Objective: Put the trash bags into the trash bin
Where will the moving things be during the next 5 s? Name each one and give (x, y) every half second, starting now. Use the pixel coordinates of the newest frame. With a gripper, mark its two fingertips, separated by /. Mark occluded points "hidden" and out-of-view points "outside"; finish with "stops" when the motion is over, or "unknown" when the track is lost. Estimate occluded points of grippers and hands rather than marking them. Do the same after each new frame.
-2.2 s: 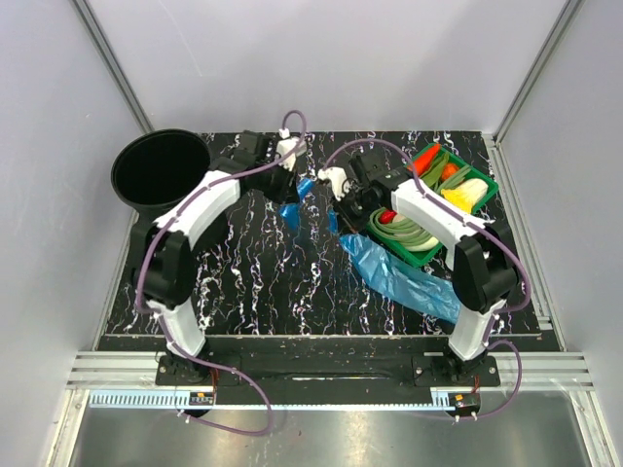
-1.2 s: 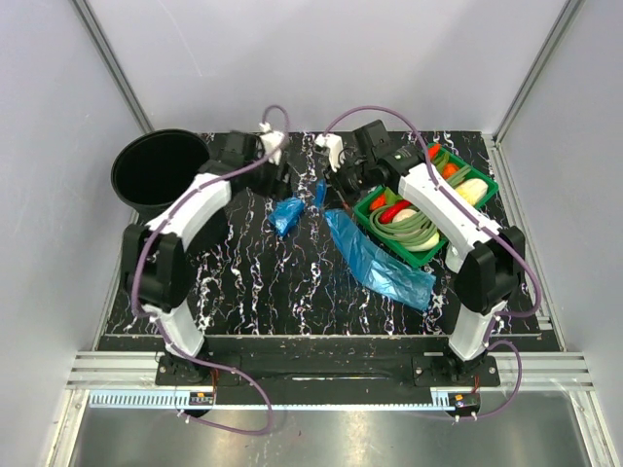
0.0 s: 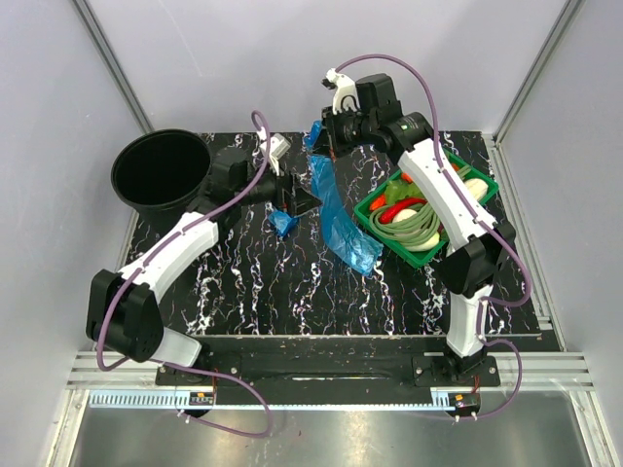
large blue trash bag: (339, 212) (339, 212) (330, 224) (320, 242) (311, 243) (310, 243) (310, 243) (310, 244) (310, 245) (307, 242) (303, 239)
robot's left gripper: (307, 189)/(322, 201) (323, 194)/(328, 197) (302, 194)/(302, 194) (286, 228)/(286, 228) (275, 232)/(275, 232) (275, 232)/(275, 232) (275, 234)/(275, 234) (276, 234)/(276, 234) (276, 234)/(276, 234) (276, 235)/(276, 235) (261, 235)/(274, 244)
robot's right gripper: (312, 152)/(312, 152) (312, 152)/(312, 152) (320, 178)/(337, 169) (353, 242)/(366, 230) (353, 262)/(362, 251) (351, 268)/(356, 260) (353, 266)/(361, 254) (353, 264)/(360, 253) (355, 263)/(359, 256) (357, 260)/(357, 260) (348, 229)/(348, 229)

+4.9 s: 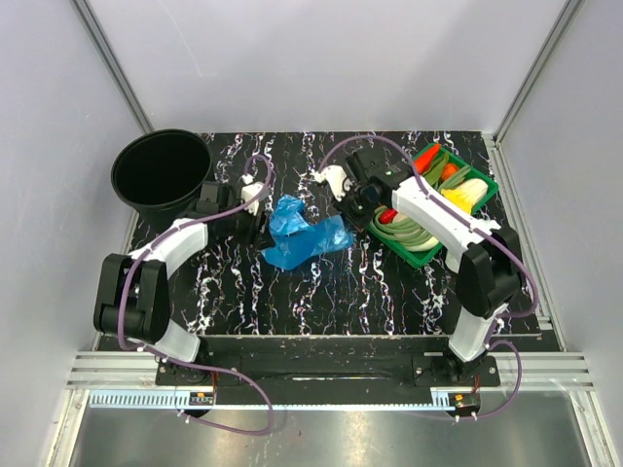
large blue trash bag: (304, 238) (295, 243) (283, 245) (284, 246) (283, 246) (282, 239) (287, 237) (291, 236) (296, 230) (308, 234) (310, 239)
robot's left gripper: (262, 236)/(275, 244) (282, 205)/(293, 225) (308, 217)/(319, 241) (319, 229)/(323, 238) (323, 233)/(323, 233) (318, 217)/(318, 217) (324, 215)/(324, 215) (321, 217)/(321, 217) (305, 204)/(305, 204) (292, 176)/(292, 176) (316, 193)/(323, 215)
robot's right gripper: (347, 231)/(347, 231) (342, 229)/(342, 229) (333, 225)/(333, 225) (334, 227)/(334, 227) (335, 227)/(336, 226) (343, 214)/(353, 205) (335, 225)/(344, 216) (341, 221)/(341, 221) (357, 214)/(357, 214) (367, 208)/(367, 208) (361, 220)/(361, 220)

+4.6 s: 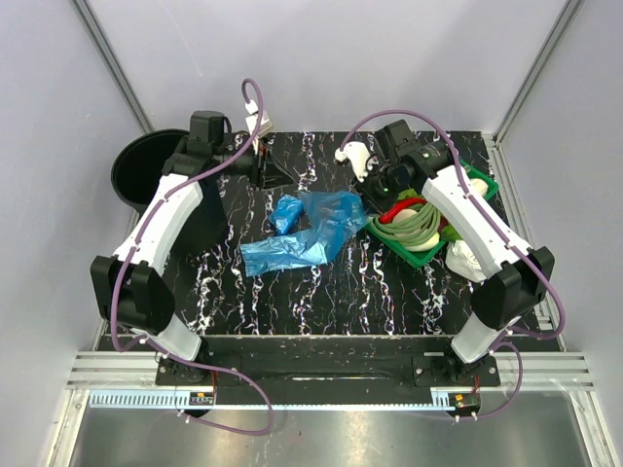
large blue trash bag: (311, 236) (310, 239) (309, 241) (308, 242) (307, 243) (305, 245) (303, 247) (304, 246) (310, 240) (310, 232) (310, 227)
robot's left gripper: (294, 177)/(296, 181) (320, 193)/(327, 217) (328, 202)/(328, 202) (318, 191)/(321, 203) (321, 202)/(324, 212) (345, 212)/(348, 224) (347, 219)/(347, 219) (339, 217)/(339, 217) (330, 215)/(330, 215) (301, 200)/(301, 200) (292, 199)/(292, 199)
robot's right gripper: (365, 212)/(365, 212) (360, 221)/(360, 221) (359, 226)/(359, 226) (359, 231)/(359, 231) (359, 230)/(359, 230) (351, 226)/(351, 226) (351, 225)/(351, 225) (351, 226)/(351, 226) (361, 225)/(361, 225) (372, 218)/(372, 218) (375, 207)/(375, 207)

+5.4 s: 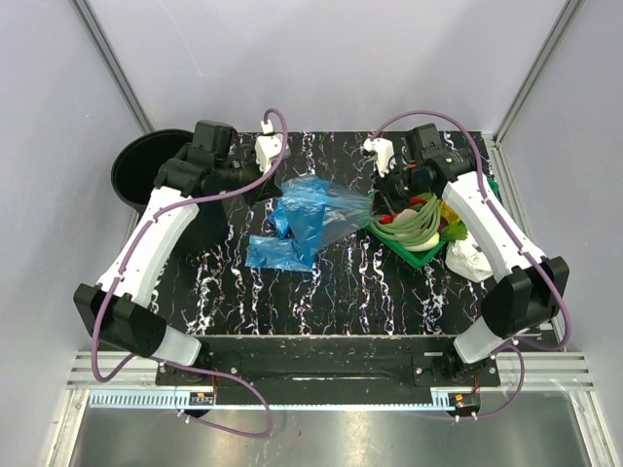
large blue trash bag: (311, 223) (292, 218) (282, 223) (286, 234) (287, 238) (292, 233) (304, 226) (326, 217) (331, 213) (333, 208) (328, 195)
robot's left gripper: (281, 192)/(281, 192) (267, 185)/(267, 185) (278, 206)/(278, 206) (280, 229)/(280, 229) (280, 227)/(280, 227) (284, 224)/(284, 224) (286, 200)/(286, 201) (286, 167)/(300, 189) (324, 180)/(342, 197) (332, 184)/(332, 184) (287, 162)/(287, 162)
robot's right gripper: (373, 214)/(373, 214) (372, 223)/(381, 214) (346, 189)/(356, 179) (327, 199)/(332, 188) (318, 225)/(322, 215) (318, 215)/(318, 215) (340, 186)/(340, 186) (354, 171)/(354, 171) (359, 165)/(359, 165) (359, 165)/(359, 165) (374, 160)/(374, 160)

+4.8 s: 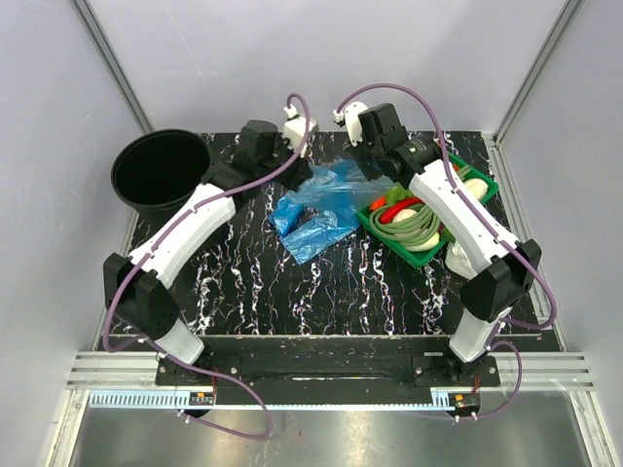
large blue trash bag: (332, 202) (320, 179) (347, 182) (343, 191) (339, 200) (330, 197) (317, 187) (304, 176) (303, 179) stops
robot's left gripper: (311, 173)/(311, 173) (275, 153)/(276, 154) (285, 152)/(304, 176) (316, 149)/(332, 175) (321, 164)/(329, 182) (314, 170)/(314, 170) (300, 146)/(300, 146) (298, 141)/(298, 141) (298, 149)/(298, 149) (299, 152)/(299, 152) (301, 154)/(301, 154)
robot's right gripper: (368, 166)/(368, 166) (381, 136)/(381, 136) (365, 133)/(365, 133) (346, 159)/(346, 159) (344, 162)/(344, 162) (352, 160)/(358, 155) (336, 169)/(347, 154) (319, 189)/(330, 180) (310, 176)/(327, 170) (318, 170)/(336, 163) (321, 165)/(328, 163)

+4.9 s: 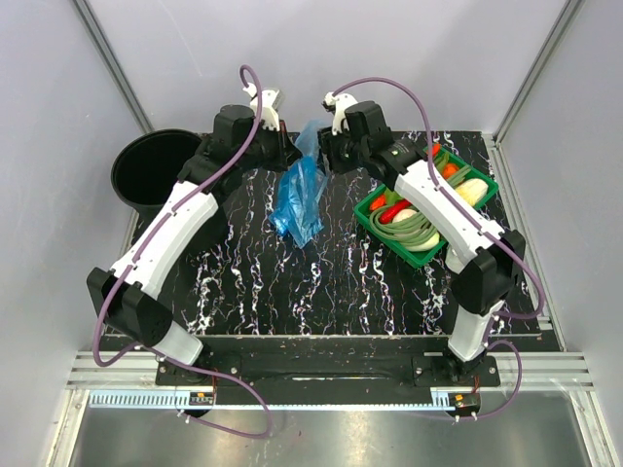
large blue trash bag: (303, 187) (306, 148) (309, 108) (312, 69) (312, 229) (324, 79) (327, 148) (309, 175) (257, 115) (211, 100) (169, 98)
robot's left gripper: (300, 154)/(300, 154) (277, 145)/(277, 145) (253, 109)/(253, 109) (256, 34)/(256, 34) (287, 263)/(287, 263) (266, 66)/(266, 66) (302, 270)/(302, 270) (258, 143)/(258, 143) (179, 90)/(179, 90) (107, 49)/(107, 49) (30, 18)/(30, 18)
robot's right gripper: (318, 165)/(331, 160) (353, 142)/(353, 142) (394, 74)/(394, 74) (377, 10)/(377, 10) (365, 244)/(365, 244) (386, 29)/(386, 29) (366, 236)/(366, 236) (359, 121)/(359, 121) (340, 74)/(340, 74) (293, 69)/(293, 69) (235, 80)/(235, 80)

